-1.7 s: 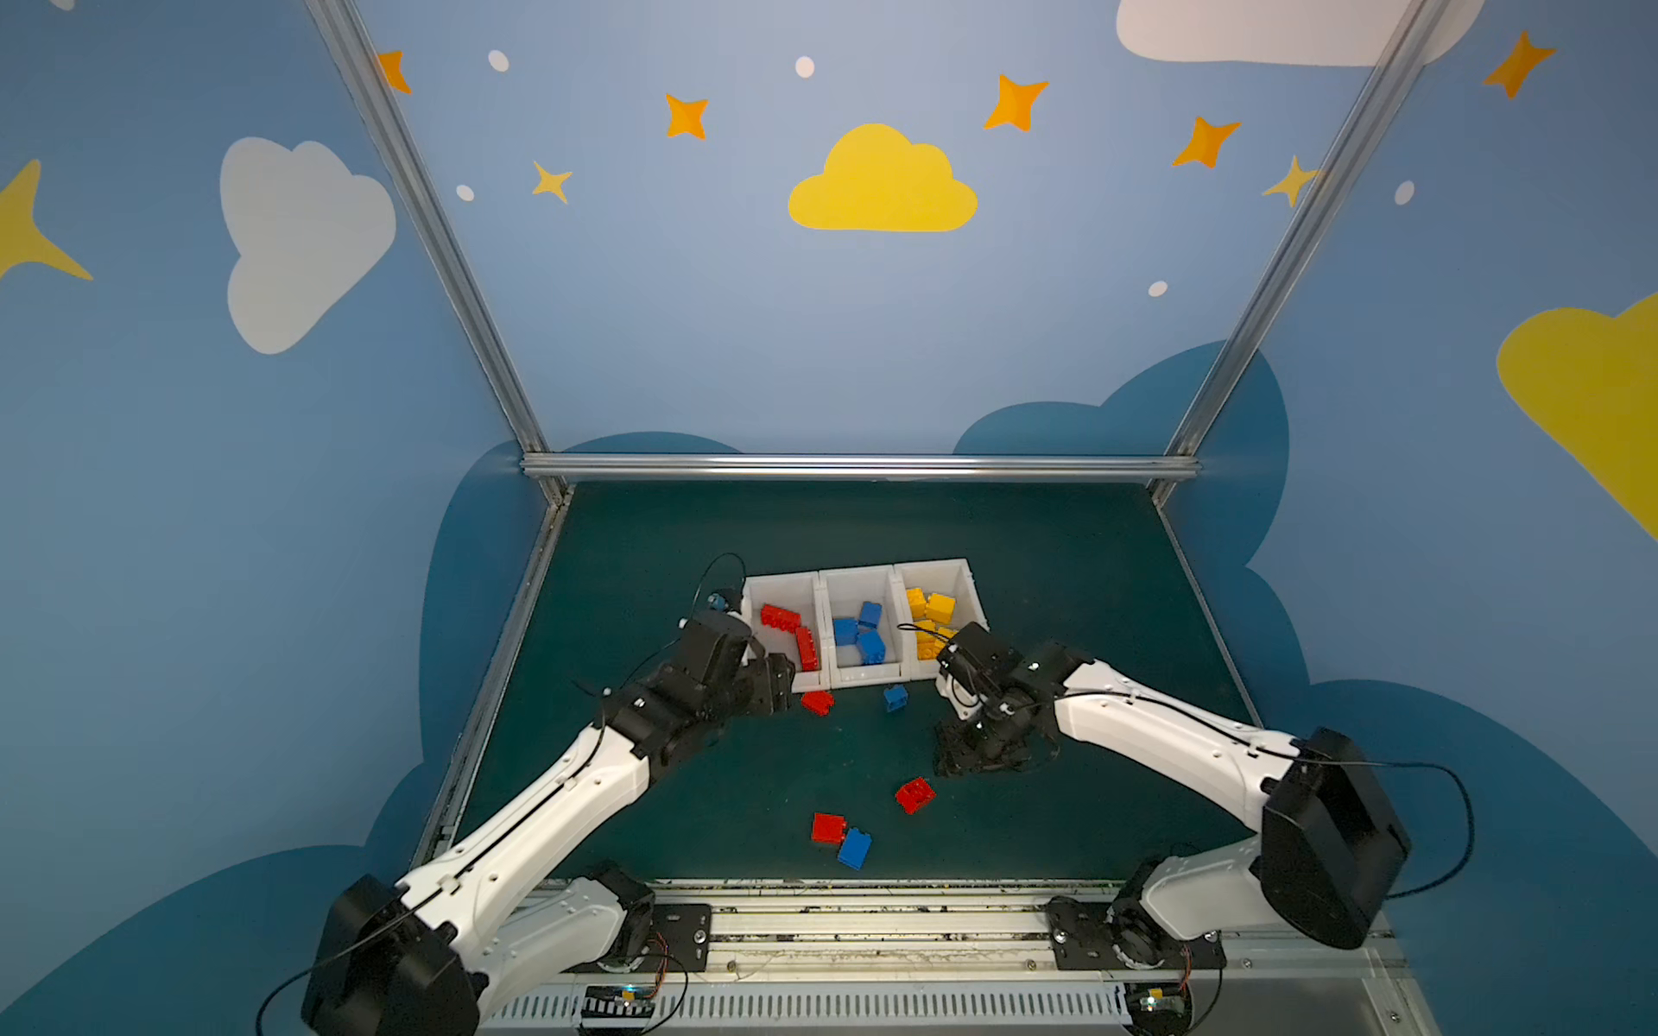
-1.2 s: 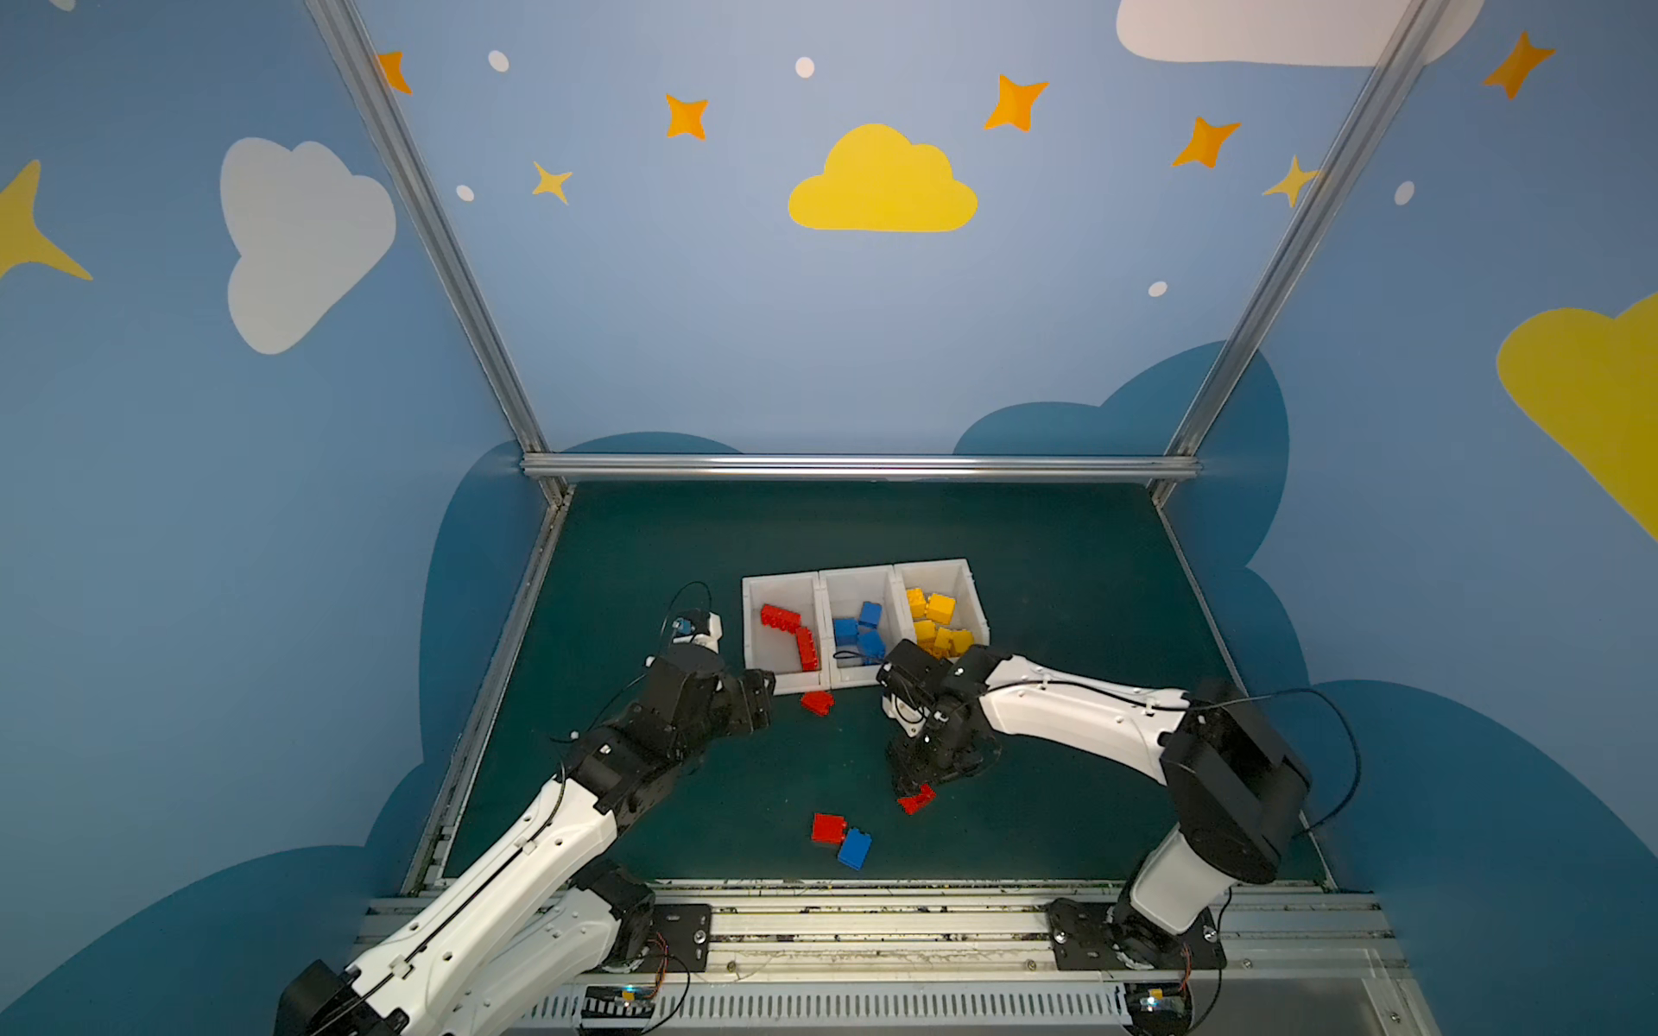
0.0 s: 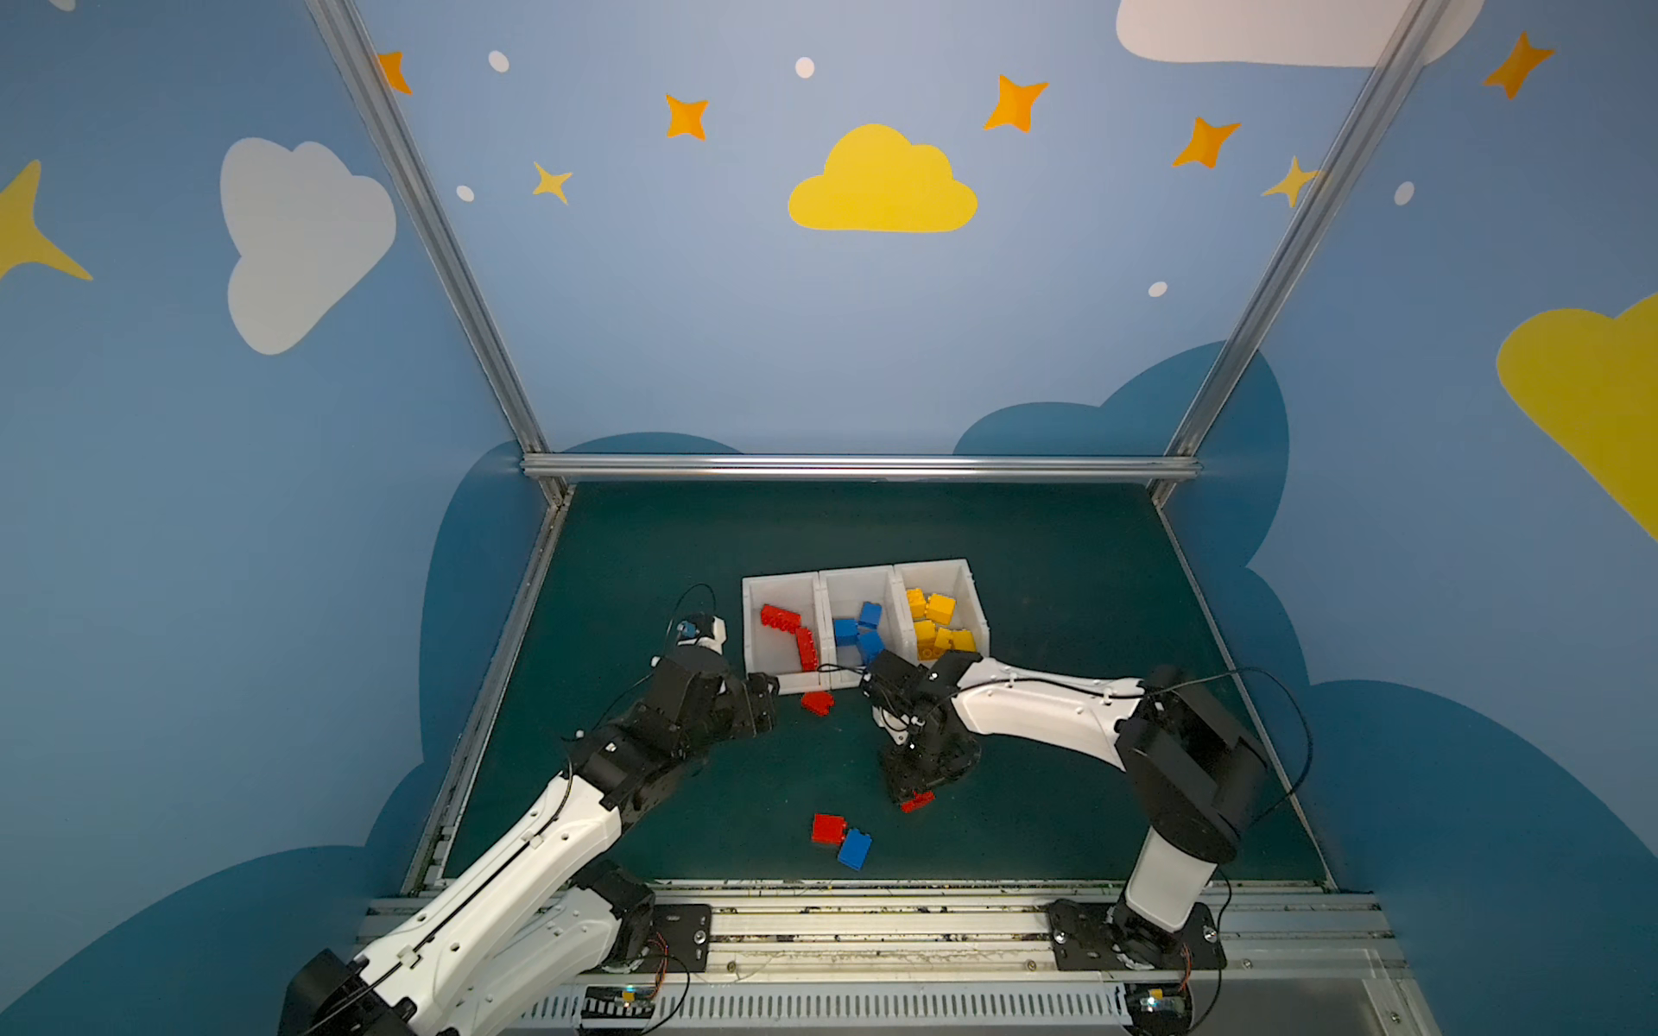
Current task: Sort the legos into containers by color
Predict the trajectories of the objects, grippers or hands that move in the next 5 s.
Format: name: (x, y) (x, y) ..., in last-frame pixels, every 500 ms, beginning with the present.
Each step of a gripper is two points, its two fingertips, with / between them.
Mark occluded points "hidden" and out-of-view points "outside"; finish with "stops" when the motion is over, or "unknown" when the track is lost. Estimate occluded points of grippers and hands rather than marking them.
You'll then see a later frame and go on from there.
red lego brick: (915, 798) hidden hidden hidden (793, 660) stops
left gripper: (772, 725)/(775, 679) (762, 735)/(767, 688) (756, 743)/(760, 696) (756, 749)/(757, 702) (762, 761)/(761, 715) (799, 816)/(811, 776) (824, 852)/(844, 821) stops
right gripper: (901, 800)/(925, 787) (850, 706)/(868, 693) (814, 646)/(827, 629) (801, 634)/(810, 608) (802, 631)/(807, 596) (886, 680)/(886, 641) (921, 720)/(921, 681) (928, 720)/(928, 681) stops

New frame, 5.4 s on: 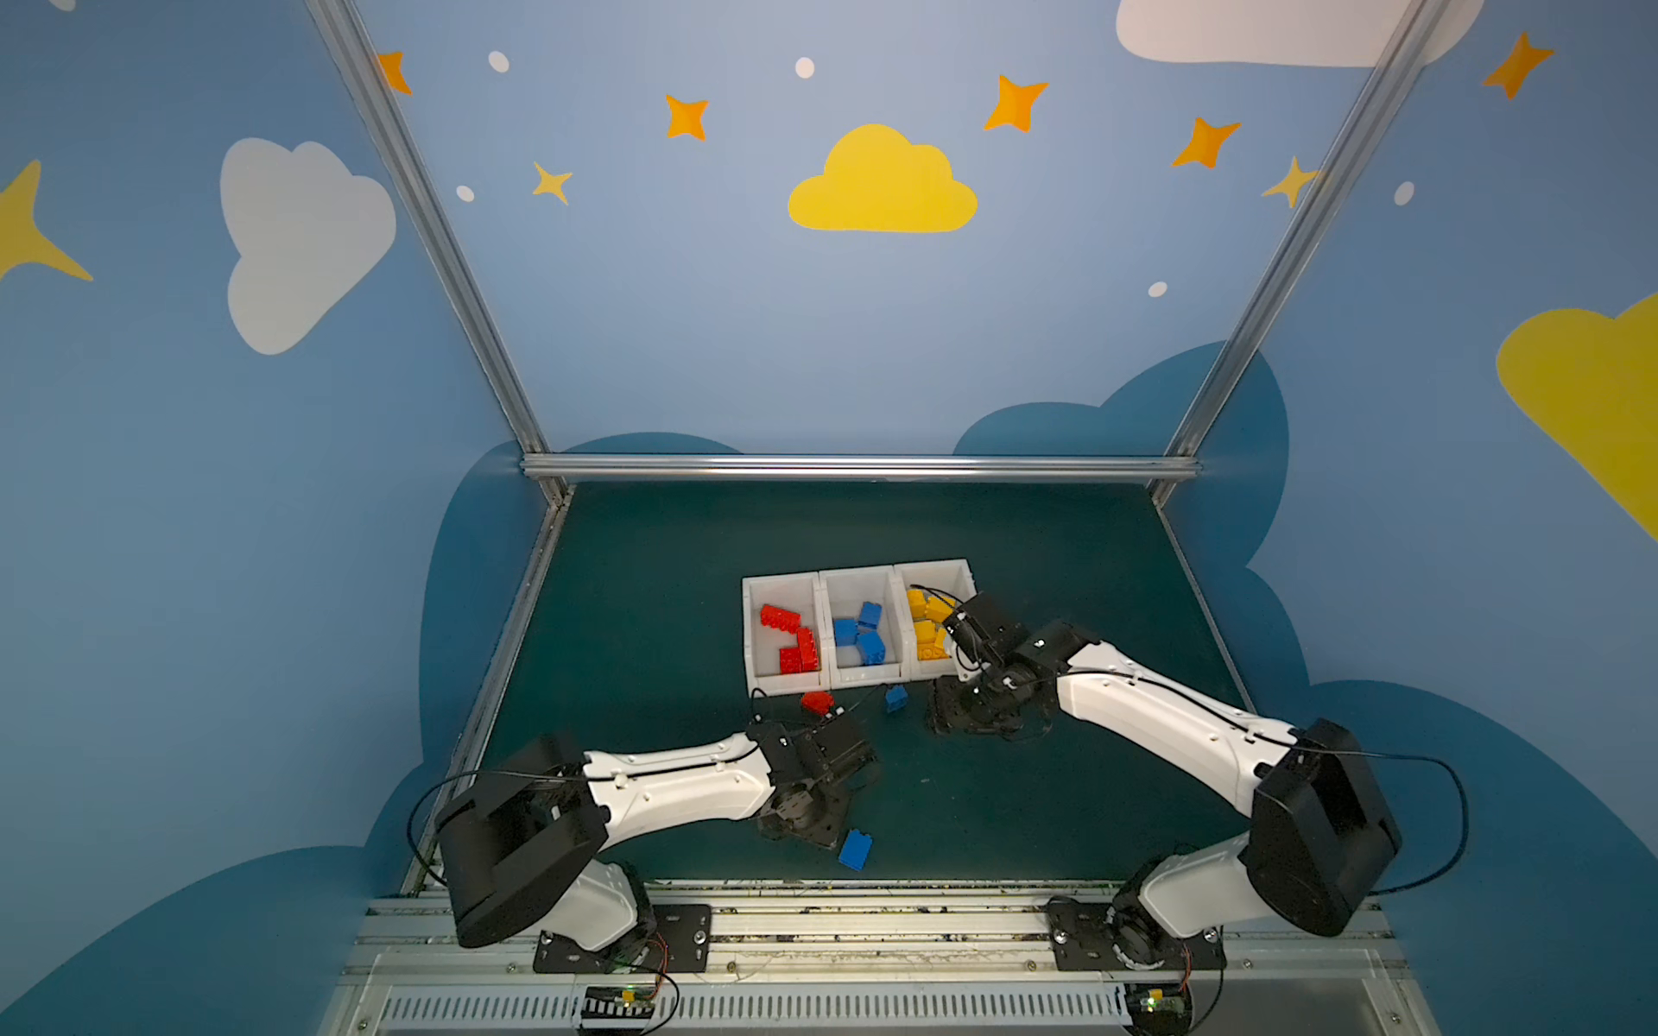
left gripper: (824, 844)/(839, 821) (832, 795)/(848, 774) (809, 725)/(827, 708) (779, 661)/(803, 649) (779, 666)/(798, 639) (778, 696)/(784, 653) (761, 719)/(766, 674) (748, 724)/(753, 680) stops
right gripper: (938, 728)/(935, 686) (942, 724)/(941, 680) (960, 728)/(960, 685) (981, 735)/(981, 693) (972, 756)/(969, 713) (922, 807)/(909, 767) (872, 857)/(848, 821) (859, 864)/(835, 834) (861, 847)/(842, 823) (864, 839)/(846, 818) (872, 784)/(855, 763)

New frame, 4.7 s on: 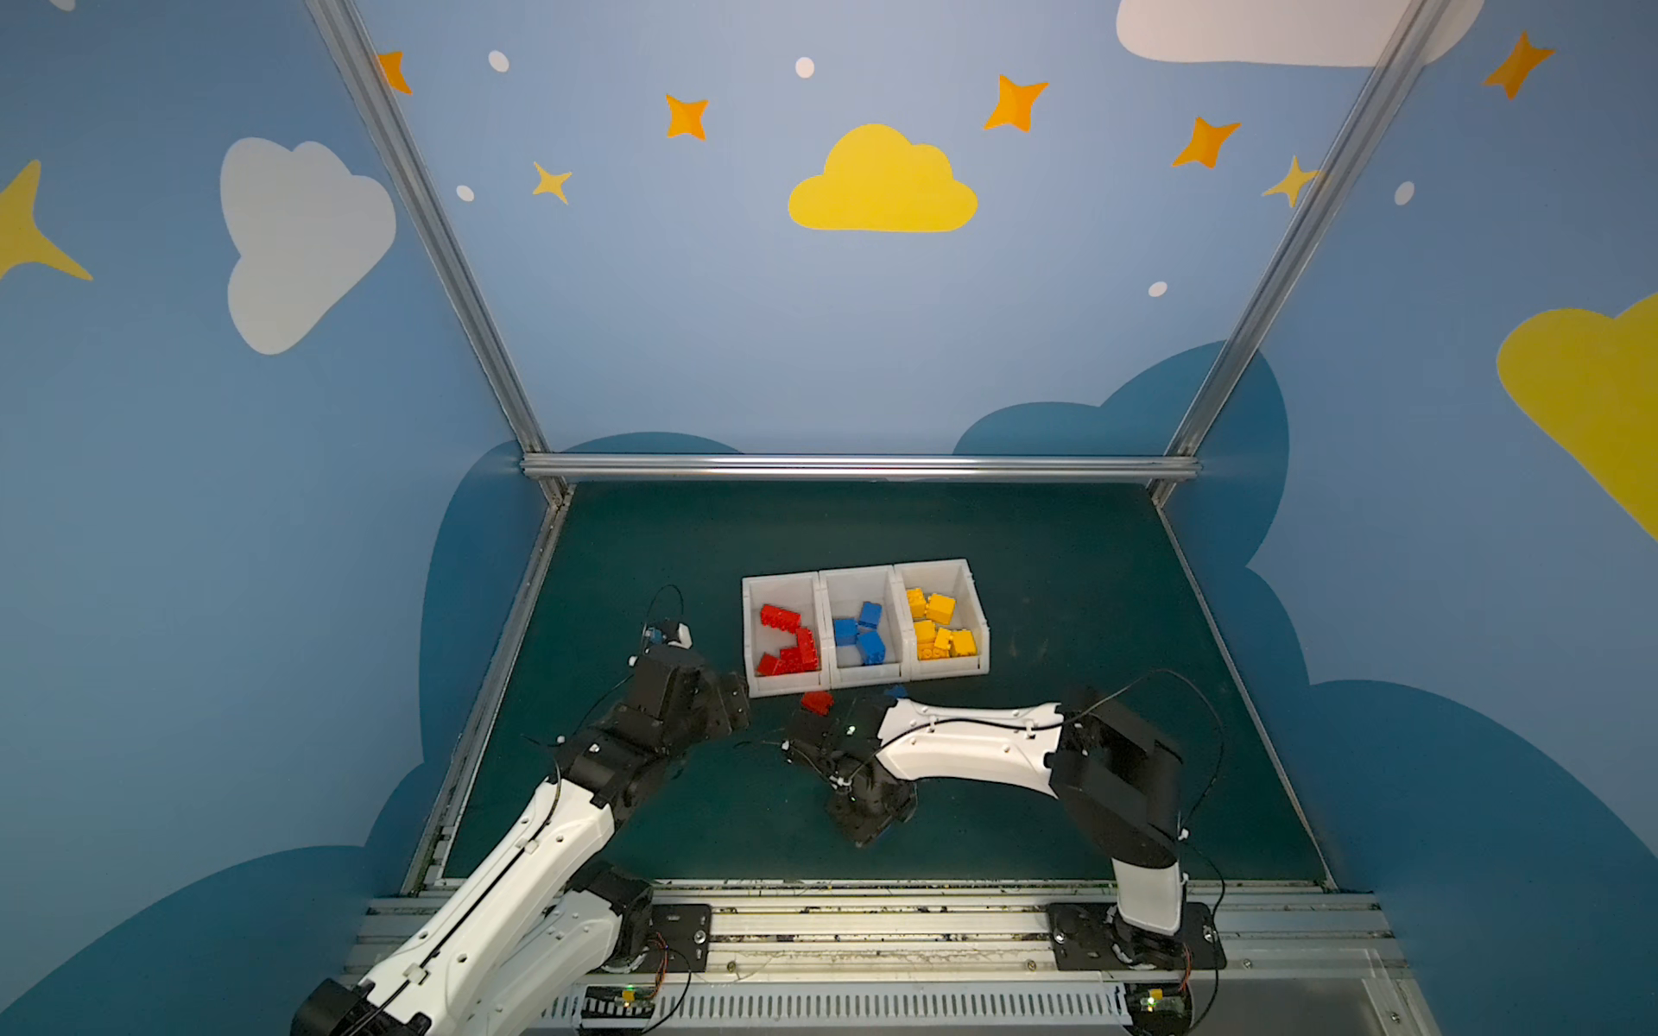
red lego brick: (816, 702) (816, 702) (816, 702) (816, 702) (816, 702) (816, 702) hidden hidden hidden hidden (785, 637)
left gripper: (743, 725)/(743, 681) (738, 723)/(741, 676) (741, 723)/(743, 679) (746, 736)/(751, 689) (775, 754)/(777, 712) (811, 743)/(825, 711) (815, 722)/(837, 705) (811, 720)/(832, 707) (806, 736)/(826, 723) (777, 692)/(793, 673) (775, 659)/(795, 641)
right gripper: (865, 839)/(847, 818) (878, 736)/(863, 715) (873, 622)/(858, 596) (865, 622)/(852, 588) (891, 632)/(886, 593) (932, 677)/(929, 635) (955, 690)/(952, 648) (958, 692)/(956, 650) stops

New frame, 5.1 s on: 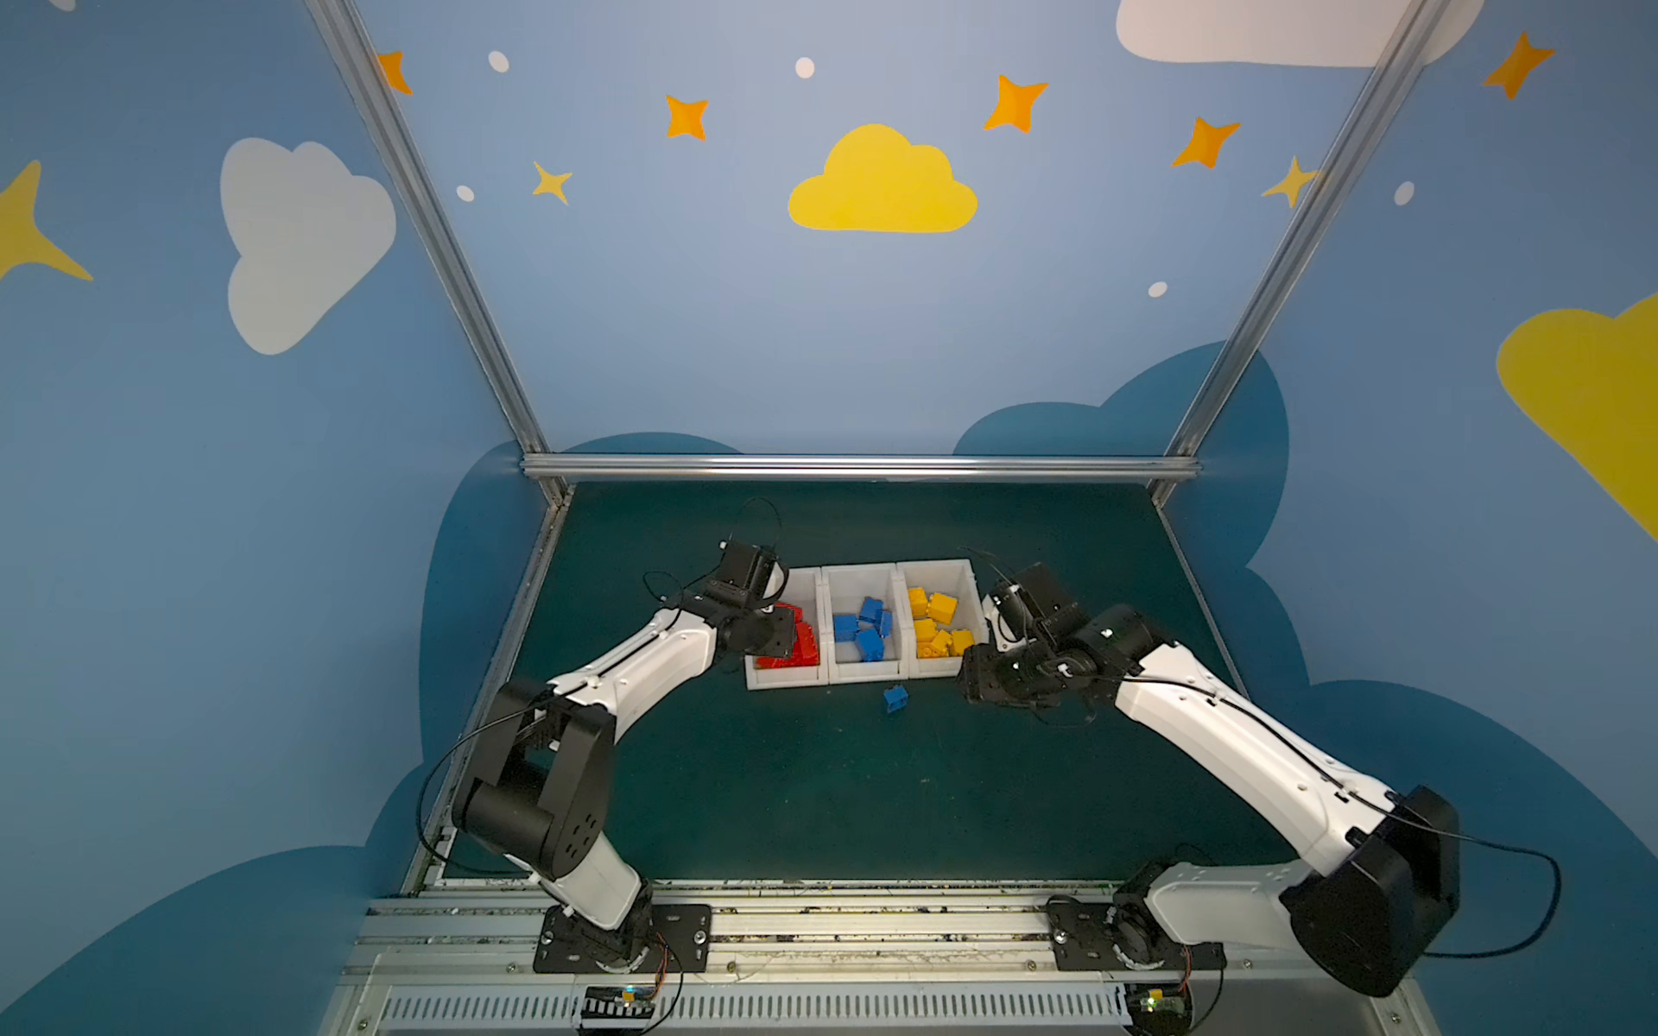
blue lego brick: (894, 699) (894, 699) (894, 699) (894, 699) (894, 699) (895, 696) hidden (842, 603) stops
left gripper: (775, 653)/(795, 635) (781, 666)/(789, 630) (764, 712)/(769, 669) (753, 730)/(758, 684) (746, 738)/(751, 692) (745, 741)/(750, 694) (743, 741)/(749, 694) (740, 739)/(743, 690) (718, 713)/(710, 668) (695, 705)/(687, 666) (696, 686)/(691, 650)
right gripper: (969, 697)/(966, 655) (960, 705)/(956, 664) (909, 711)/(901, 674) (896, 709)/(884, 678) (896, 704)/(878, 681) (900, 701)/(882, 685) (889, 629)/(879, 609) (867, 587)/(864, 552) (979, 640)/(976, 597) (1049, 685)/(1053, 647) (1059, 683)/(1064, 647)

